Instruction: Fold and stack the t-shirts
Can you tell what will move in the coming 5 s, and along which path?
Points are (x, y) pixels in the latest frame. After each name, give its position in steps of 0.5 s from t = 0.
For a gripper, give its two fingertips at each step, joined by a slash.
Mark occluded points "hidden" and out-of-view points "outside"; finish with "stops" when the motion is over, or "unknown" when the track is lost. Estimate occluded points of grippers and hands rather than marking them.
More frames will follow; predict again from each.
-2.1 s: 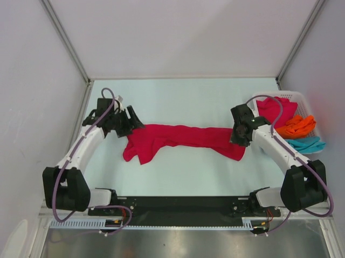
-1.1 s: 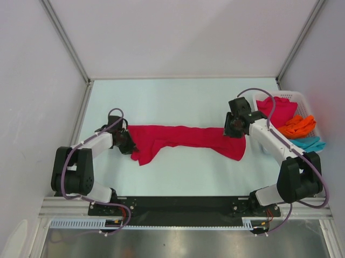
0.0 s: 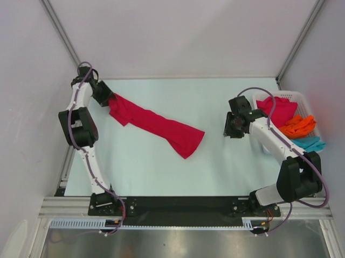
red t-shirt: (157, 125) (157, 125) (155, 126) (151, 122) (151, 122) (153, 122) (155, 123) (157, 131) (154, 147) stops
robot's left gripper: (112, 104)/(117, 99) (113, 109)/(125, 98) (133, 108)/(147, 100) (165, 140)/(179, 136) (174, 143)/(188, 140) (185, 143)/(190, 141) (191, 143)/(191, 143) (181, 160)/(181, 160) (164, 181)/(164, 181) (149, 184)/(164, 178) (142, 183)/(158, 177)
robot's right gripper: (226, 135)/(231, 136) (225, 136)/(230, 137) (224, 138)/(229, 139) (228, 137)/(233, 138) (227, 137)/(233, 138) (230, 138)/(235, 139) (232, 132)/(238, 133) (231, 131)/(237, 132) (220, 130)/(226, 131) (181, 119)/(186, 120) (157, 114)/(160, 117)

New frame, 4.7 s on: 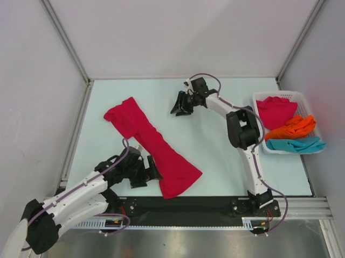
red t-shirt: (154, 147) (153, 147) (153, 148) (167, 130) (173, 126) (177, 123) stops
robot's left gripper: (147, 184)/(162, 178) (141, 184)/(157, 178) (142, 184)/(158, 178) (142, 183)/(158, 177) (144, 182)/(160, 177) (147, 181)/(163, 178) (150, 170)/(166, 168) (141, 150)/(158, 147) (120, 141)/(135, 134) (129, 136)/(140, 128) (147, 148)/(159, 141)
robot's right gripper: (172, 113)/(176, 115) (151, 116)/(154, 119) (138, 132)/(138, 132) (167, 108)/(167, 108) (185, 100)/(186, 101) (180, 107)/(188, 107) (201, 111)/(206, 111) (216, 115)/(223, 117) (203, 132)/(209, 134) (193, 136)/(198, 138) (186, 142)/(193, 143)

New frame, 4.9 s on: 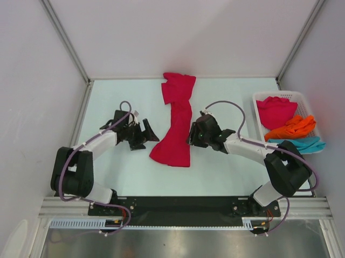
robot's left gripper: (145, 147)/(158, 140) (155, 154)/(167, 148) (158, 154)/(170, 149) (168, 156)/(175, 154) (169, 161)/(172, 159) (169, 162)/(176, 159) (161, 163)/(173, 159) (164, 158)/(176, 154) (170, 161)/(173, 160) (169, 168)/(170, 167) (170, 168)/(170, 168)
robot's right gripper: (186, 141)/(193, 142) (186, 153)/(193, 154) (186, 156)/(193, 157) (184, 157)/(191, 158) (185, 158)/(192, 160) (184, 160)/(191, 162) (182, 161)/(189, 162) (181, 160)/(188, 162) (183, 161)/(190, 162) (182, 160)/(189, 162) (182, 167)/(185, 167)

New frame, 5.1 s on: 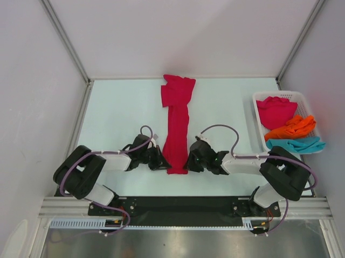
red t-shirt: (177, 123) (176, 130) (177, 123) (177, 122) (177, 123) (177, 120) (177, 115) (177, 112) stops
robot's left gripper: (171, 168)/(171, 168) (165, 172)/(165, 172) (169, 157)/(169, 157) (169, 162)/(169, 162) (159, 172)/(171, 167) (164, 171)/(175, 165) stops
robot's right gripper: (184, 168)/(185, 168) (183, 173)/(183, 173) (185, 155)/(185, 155) (182, 152)/(182, 152) (179, 149)/(179, 149) (177, 144)/(177, 144) (181, 133)/(181, 133) (186, 120)/(186, 120) (187, 115)/(189, 115) (189, 105)/(192, 105) (185, 129)/(188, 129)

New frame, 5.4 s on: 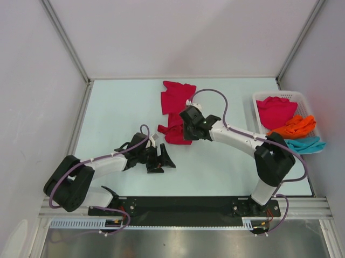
robot's left gripper: (164, 171)/(175, 166) (162, 171)/(173, 167) (160, 170)/(171, 166) (159, 170)/(171, 165) (157, 170)/(168, 165) stops
robot's right gripper: (185, 137)/(188, 137) (179, 133)/(181, 133) (181, 123)/(183, 123) (176, 112)/(178, 112) (177, 110)/(179, 110) (186, 113)/(187, 113) (182, 121)/(183, 121) (180, 108)/(182, 108) (189, 104)/(190, 104) (191, 123)/(193, 123) (184, 122)/(186, 121)

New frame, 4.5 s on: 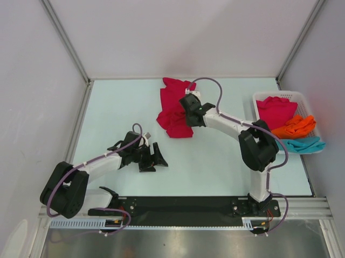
robot's left gripper: (155, 170)/(167, 165) (156, 169)/(168, 164) (157, 169)/(169, 164) (156, 168)/(168, 164) (156, 168)/(167, 164) (152, 157)/(167, 153) (157, 145)/(173, 142) (162, 141)/(177, 138) (164, 138)/(176, 132) (173, 136)/(177, 134) (176, 136)/(176, 136)
robot's right gripper: (191, 123)/(193, 123) (184, 122)/(186, 121) (179, 117)/(180, 117) (178, 113)/(180, 113) (179, 98)/(184, 98) (187, 128)/(194, 128) (186, 134)/(193, 134) (186, 133)/(192, 133) (185, 133)/(192, 133) (187, 133)/(193, 134) (188, 135)/(190, 135)

